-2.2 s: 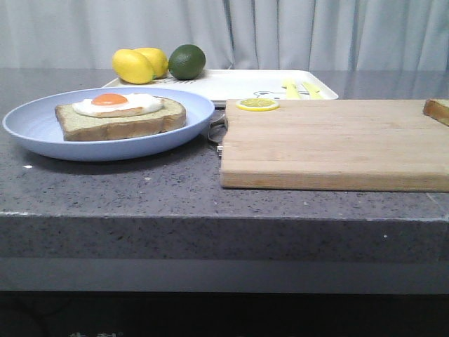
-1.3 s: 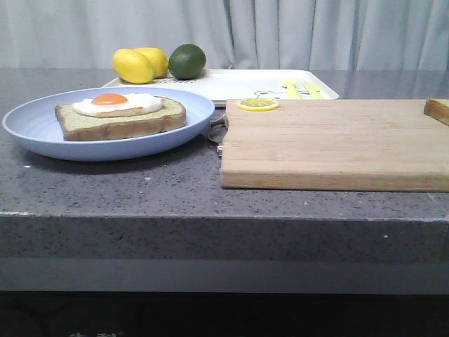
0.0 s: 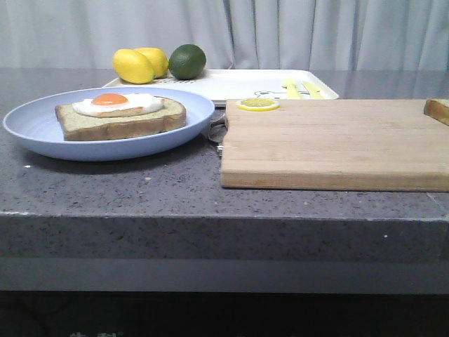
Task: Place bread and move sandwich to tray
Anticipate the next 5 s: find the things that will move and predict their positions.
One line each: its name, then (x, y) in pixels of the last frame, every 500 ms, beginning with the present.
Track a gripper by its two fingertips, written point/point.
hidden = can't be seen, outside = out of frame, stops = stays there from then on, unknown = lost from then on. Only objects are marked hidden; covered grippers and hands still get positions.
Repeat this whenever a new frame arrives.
plain bread slice: (438, 111) (438, 111) (440, 100) (440, 94) (426, 66) (313, 20) (165, 35) (110, 47) (108, 50) (114, 75) (112, 80)
robot's right gripper: outside outside outside outside outside outside (221, 6)/(224, 13) (173, 10)/(177, 15) (178, 26)/(182, 32) (180, 44)/(183, 49) (179, 46)/(184, 54)

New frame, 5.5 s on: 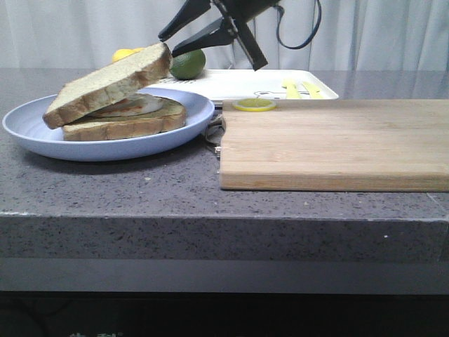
plain bread slice: (109, 86) (114, 88) (118, 91) stops
robot's left gripper: outside outside outside outside outside outside outside outside outside outside/(21, 84) outside/(39, 129)
robot's right gripper: (177, 36)/(187, 51) (205, 24)/(217, 41) outside outside outside outside outside outside stops

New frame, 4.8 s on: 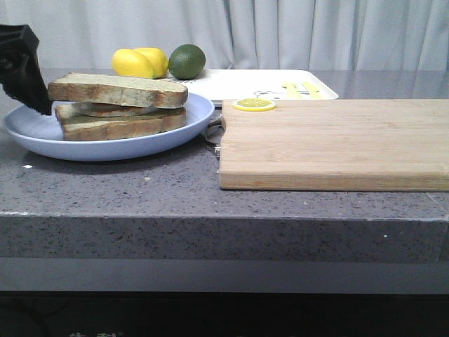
plain bread slice: (118, 91) (118, 91) (118, 91) (117, 90) (115, 84) (110, 65) (134, 48) (162, 46) (186, 47) (206, 46) (209, 48)
light blue plate: (109, 125) (109, 125) (109, 125) (108, 124) (103, 118) (96, 100) (118, 77) (152, 70) (180, 71) (201, 69) (203, 70)
bread slice with fried egg: (120, 118) (120, 118) (120, 118) (120, 118) (116, 113) (108, 95) (129, 75) (159, 68) (187, 69) (207, 68) (209, 71)
robot's left gripper: outside/(36, 118) outside/(35, 130) outside/(27, 133) (8, 141)/(21, 139) (12, 116)/(17, 115) (2, 82)/(5, 80) (52, 55)/(54, 54) (99, 55)/(101, 54) (129, 72)/(130, 71) (152, 73)/(153, 72) (156, 70)/(158, 69)

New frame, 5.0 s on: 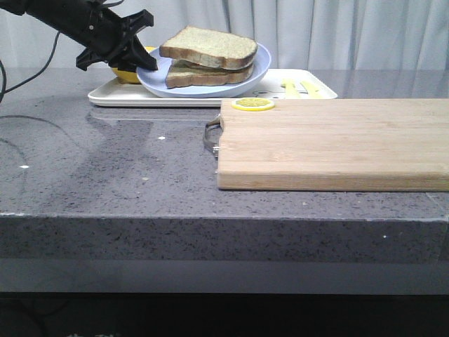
plain bread slice: (209, 48) (209, 51) (215, 57) (220, 61) stops
light blue plate: (203, 70) (203, 74) (208, 77) (212, 81) stops
bread slice with fried egg: (209, 71) (209, 73) (214, 76) (218, 77) stops
robot's left gripper: (156, 70)/(158, 69) (154, 77)/(161, 73) (149, 84)/(169, 74) (140, 51)/(157, 43) (147, 25)/(147, 25) (113, 3)/(113, 3) (70, 50)/(70, 50) outside outside outside outside

